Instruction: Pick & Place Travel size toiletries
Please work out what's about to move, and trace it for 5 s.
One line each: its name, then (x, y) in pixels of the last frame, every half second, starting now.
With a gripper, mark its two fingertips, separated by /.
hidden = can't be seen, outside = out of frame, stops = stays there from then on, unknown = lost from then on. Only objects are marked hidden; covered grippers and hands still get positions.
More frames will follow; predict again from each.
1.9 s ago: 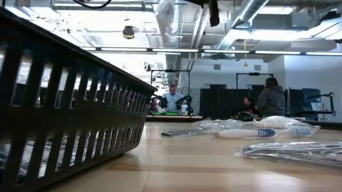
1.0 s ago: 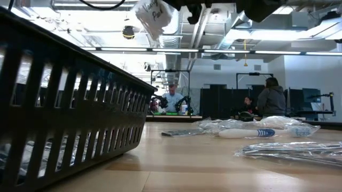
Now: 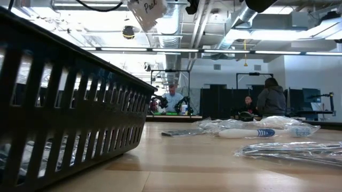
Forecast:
robot's left gripper: outside outside outside outside outside outside outside outside outside outside (159, 12)/outside
robot's right gripper: outside outside outside outside outside outside outside outside outside (247, 26)/(256, 34) (242, 44)/(252, 48)

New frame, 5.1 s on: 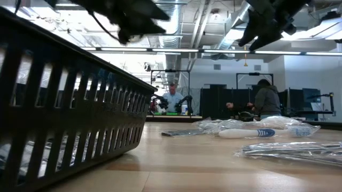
robot's left gripper: (167, 31)/(170, 20) (203, 75)/(211, 71) (209, 113)/(220, 114) (204, 122)/(214, 126) (209, 125)/(210, 125) (202, 50)/(203, 50) outside outside outside outside outside
robot's right gripper: (240, 45)/(250, 49) (243, 12)/(251, 25) outside/(254, 10) outside/(252, 13) outside/(252, 14) outside/(244, 7) outside outside outside outside outside

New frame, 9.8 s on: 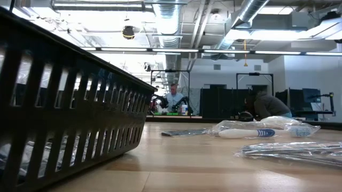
robot's left gripper: outside outside outside outside outside outside outside outside (166, 17)/outside (172, 81)/(171, 80) (174, 87)/(174, 87)

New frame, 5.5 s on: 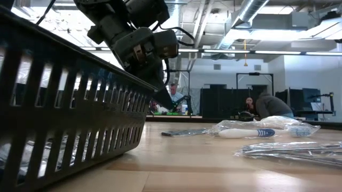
wrapped black comb: (185, 132) (185, 132) (184, 132) (181, 131) (178, 131) (178, 131) (178, 130) (178, 127) (176, 123) (177, 123) (182, 79)
robot's left gripper: (172, 108)/(172, 108) (177, 128)/(177, 128) (172, 131)/(172, 131) (168, 118)/(168, 118) (161, 124)/(161, 124) (163, 124)/(163, 124) (159, 129)/(159, 129) (150, 135)/(150, 135) (147, 138)/(147, 138) (148, 135)/(148, 135) (150, 64)/(150, 64)
robot's right gripper: outside outside outside/(199, 23) (206, 25)/(201, 46) (202, 65)/(201, 79) (201, 85)/(200, 95) (200, 88)/(198, 94) (200, 113)/(195, 108) (190, 132)/(186, 122) (192, 132)/(191, 129) (194, 92)/(194, 92)

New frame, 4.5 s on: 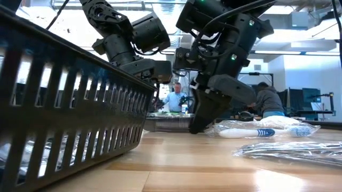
wrapped black comb: (177, 123) (182, 79) hidden hidden hidden hidden hidden hidden hidden hidden hidden
robot's left gripper: (148, 135)/(148, 135) (150, 64)/(150, 64) (131, 22)/(131, 22) (143, 20)/(143, 20) (145, 21)/(145, 21) (148, 21)/(148, 21) (186, 36)/(186, 35) (209, 62)/(213, 59) (206, 68)/(208, 65) (217, 98)/(220, 98) (217, 103)/(223, 103)
robot's right gripper: (192, 132)/(191, 129) (194, 92)/(194, 92) outside outside outside outside outside outside outside outside outside

